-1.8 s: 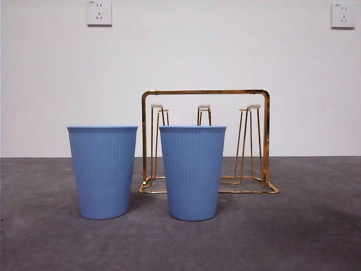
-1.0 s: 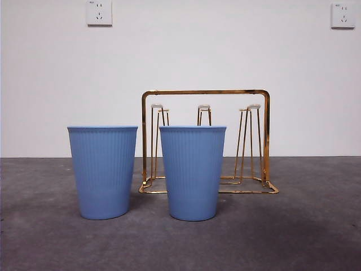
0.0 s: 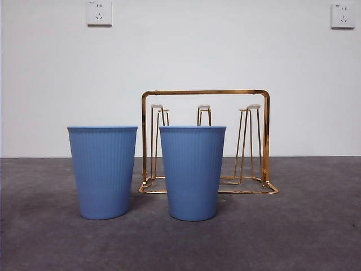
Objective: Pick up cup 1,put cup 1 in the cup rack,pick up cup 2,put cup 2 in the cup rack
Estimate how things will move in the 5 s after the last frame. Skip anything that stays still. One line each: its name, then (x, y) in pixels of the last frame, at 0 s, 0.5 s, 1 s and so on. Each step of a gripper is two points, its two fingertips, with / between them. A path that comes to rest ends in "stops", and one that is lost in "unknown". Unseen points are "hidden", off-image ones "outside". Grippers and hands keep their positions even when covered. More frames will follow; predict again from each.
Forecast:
blue ribbed cup: (193, 172) (193, 172) (193, 172) (193, 172) (193, 172) (201, 112) (208, 64) hidden hidden hidden hidden
right gripper: outside outside (305, 0)/(329, 27) (238, 66)/(275, 86) (201, 134)/(235, 144) (221, 83)/(240, 89) (236, 43)/(244, 45) outside outside outside outside

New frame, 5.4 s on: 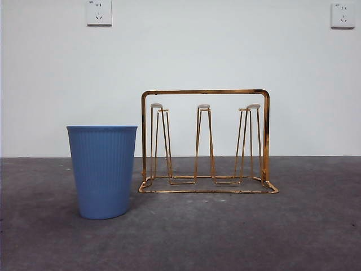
blue ribbed cup: hidden hidden hidden (271, 13) (263, 43) (253, 58) (250, 67) (253, 87) (256, 112) (256, 128) (257, 137)
left gripper: outside outside outside outside (247, 30)/(279, 22) (240, 47)/(269, 42) (237, 56)/(266, 52) (241, 76)/(270, 73) (244, 100)/(273, 98) (243, 114)/(273, 113) (243, 122)/(273, 121)

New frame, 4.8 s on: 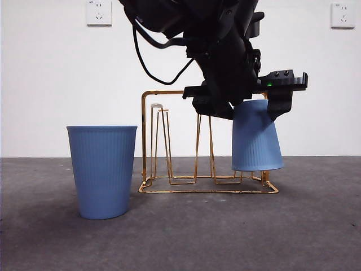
blue ribbed cup: (103, 171) (103, 171) (103, 171) (103, 171) (103, 171) (103, 171) (105, 171) (156, 73) hidden hidden hidden
left gripper: (243, 121)/(273, 121) (243, 123)/(274, 122) (234, 165)/(281, 164) (256, 77)/(321, 57) outside outside outside outside outside outside outside
right gripper: outside outside outside outside outside (143, 45)/(176, 77) (125, 138)/(140, 148) (179, 60)/(187, 64) outside outside outside

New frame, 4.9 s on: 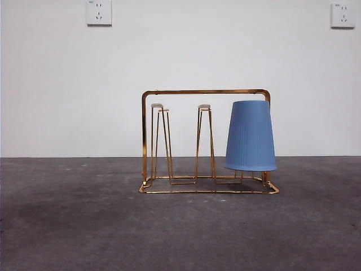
blue ribbed cup: hidden hidden hidden hidden hidden hidden (134, 7) (136, 25) (143, 43) (152, 68) (154, 85)
left gripper: outside outside outside outside outside outside outside outside (129, 22)/(164, 18) (140, 49)/(174, 47) (143, 65)/(177, 65)

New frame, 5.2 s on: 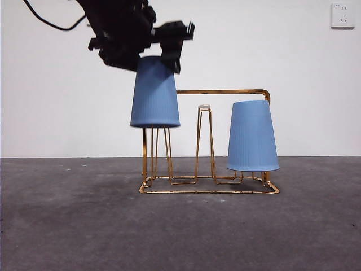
blue ribbed cup: (155, 93) (158, 116) (160, 132) (160, 136) stops
left gripper: (145, 73)/(179, 73) (149, 96)/(183, 98) (150, 111)/(184, 113) (150, 114)/(183, 116) (133, 143)/(177, 147) (115, 128)/(169, 121) (104, 97)/(163, 78) outside outside outside outside

